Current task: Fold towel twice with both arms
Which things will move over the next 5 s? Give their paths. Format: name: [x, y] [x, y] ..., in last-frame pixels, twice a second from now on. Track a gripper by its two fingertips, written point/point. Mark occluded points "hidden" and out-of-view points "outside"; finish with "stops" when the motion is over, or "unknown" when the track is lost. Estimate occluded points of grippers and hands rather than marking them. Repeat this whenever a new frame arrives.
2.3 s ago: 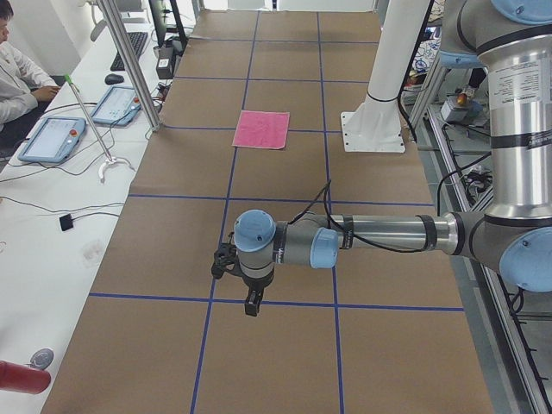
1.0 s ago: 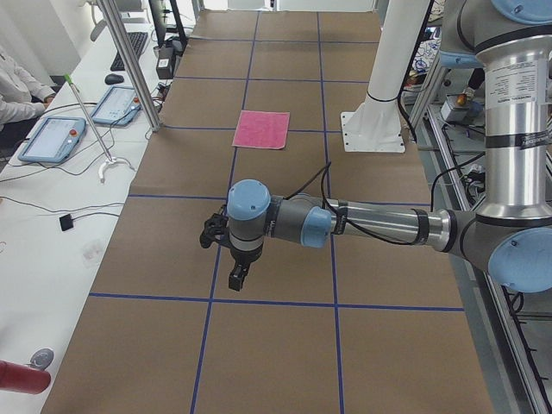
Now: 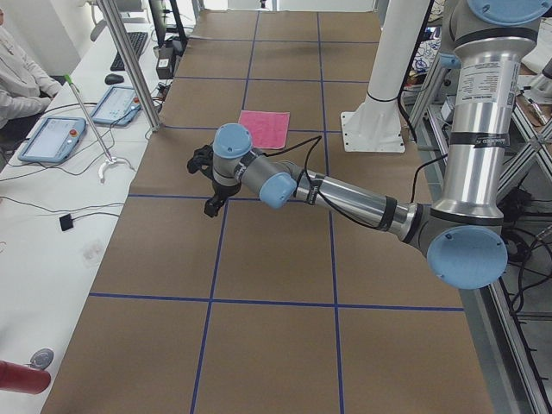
robot's left gripper: [214, 214]/[233, 193] [240, 173]/[250, 151] [259, 152]/[259, 130] [276, 142]/[272, 122] [290, 142]/[283, 123] [296, 143]/[288, 126] [294, 146]/[287, 132] [289, 147]/[283, 134] [285, 148]/[280, 137] [283, 147]/[278, 138] [281, 145]/[278, 140]
robot's right gripper: [263, 7]/[263, 2] [264, 21]/[267, 19] [266, 42]/[273, 41] [273, 60]/[281, 60] [279, 75]/[290, 78] [280, 82]/[292, 86] stops

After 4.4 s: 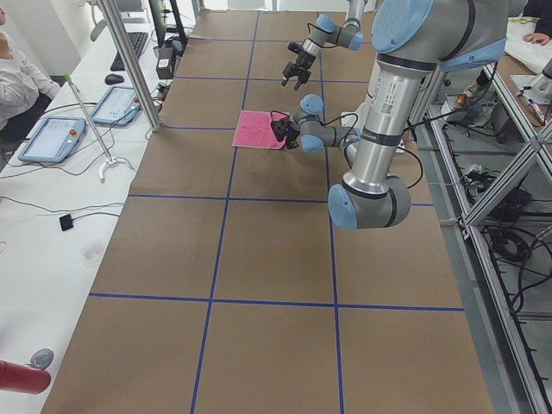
robot's left gripper: [283, 147]/[279, 137] [281, 146]/[278, 139] [279, 143]/[279, 143] [278, 142]/[278, 142] [277, 142]/[277, 142] [277, 142]/[277, 142] [277, 142]/[277, 142] [276, 142]/[276, 142] [276, 140]/[276, 140] [283, 126]/[283, 126] [289, 118]/[289, 118]
robot's right gripper: [283, 85]/[294, 89] [283, 85]/[295, 89] [283, 85]/[295, 90] [283, 88]/[295, 91] [280, 99]/[292, 102] [279, 109]/[290, 110] [279, 111]/[289, 113] [282, 113]/[285, 113] [282, 110]/[282, 110] [285, 99]/[285, 99] [289, 91]/[289, 91]

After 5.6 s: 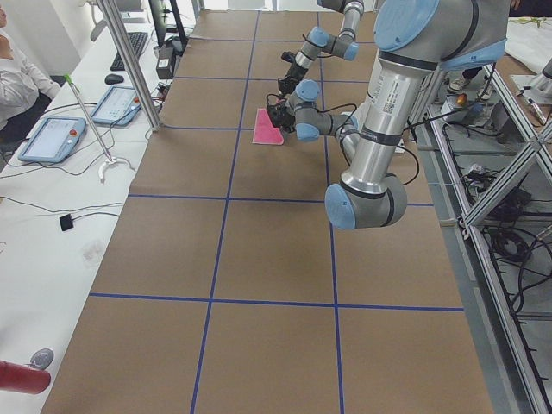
robot's left gripper: [279, 126]/[279, 126] [270, 128]/[270, 128] [266, 132]/[266, 132] [265, 133]/[265, 133] [262, 133]/[262, 133] [255, 135]/[253, 131] [256, 139]/[249, 122] [265, 142]/[260, 123] [275, 143]/[270, 125] [280, 144]/[275, 126] [281, 143]/[275, 126]
robot's right gripper: [279, 98]/[279, 98] [272, 98]/[272, 98] [269, 99]/[269, 99] [265, 102]/[265, 102] [261, 100]/[261, 100] [251, 97]/[262, 98] [247, 92]/[259, 91] [244, 79]/[251, 74] [241, 54]/[244, 45] [243, 36]/[243, 27] [245, 34]/[244, 25]

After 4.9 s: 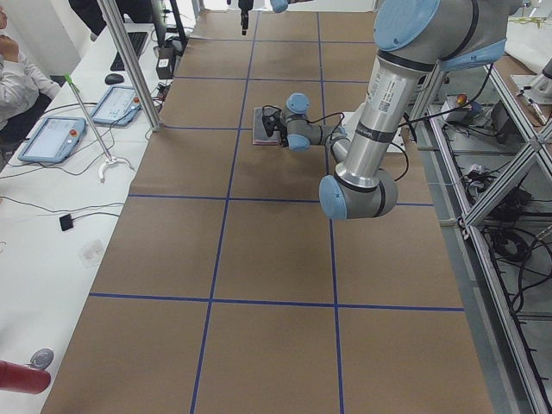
robot's left gripper: [281, 143]/[275, 126] [280, 144]/[274, 126] [279, 144]/[274, 128] [279, 144]/[273, 129] [277, 143]/[273, 131] [275, 140]/[274, 136] stops

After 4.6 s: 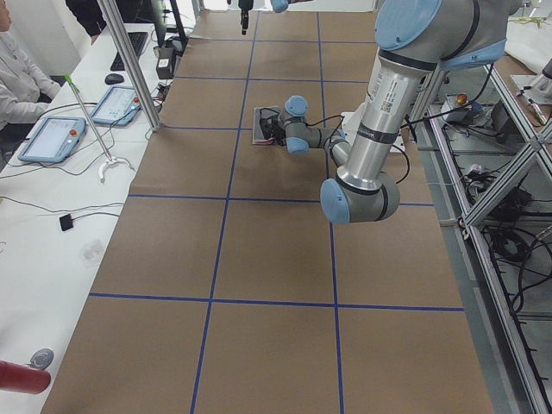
pink and grey towel: [267, 126] [266, 128] [265, 133] [264, 140] [265, 141] [269, 137] [268, 132] [268, 131] [268, 132] [268, 132] hidden
robot's left gripper: [275, 141]/[273, 136] [274, 140]/[274, 139] [268, 143]/[268, 143] [265, 149]/[265, 149] [271, 143]/[271, 143] [275, 126]/[275, 125] [273, 116]/[273, 116] [272, 115]/[272, 114] [270, 116]/[270, 113] [270, 121]/[267, 104] [264, 125]/[266, 109]
robot's right gripper: [244, 33]/[243, 24] [245, 34]/[244, 24] [246, 29]/[245, 20] [247, 26]/[246, 17] [247, 26]/[246, 17] [247, 26]/[246, 16] [247, 25]/[246, 16] [247, 25]/[246, 16] [247, 25]/[246, 16] [247, 25]/[246, 16] [251, 19]/[251, 11]

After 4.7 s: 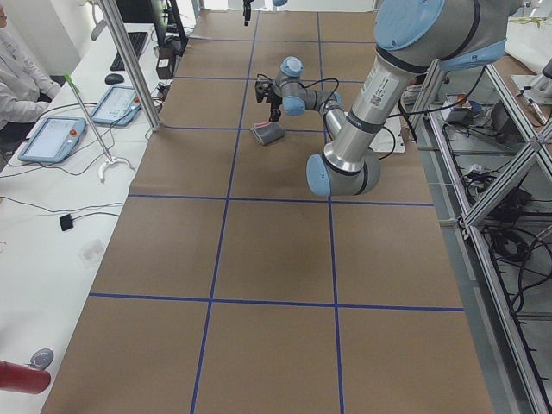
robot's left gripper: [270, 120]/[268, 103] [260, 130]/[263, 114] [231, 160]/[243, 145] [211, 212]/[226, 193] [215, 269]/[231, 244] [230, 299]/[245, 270] [242, 310]/[256, 280] [247, 314]/[260, 284] stops
robot's right gripper: [247, 24]/[246, 15] [255, 17]/[255, 8] [269, 6]/outside outside outside stops

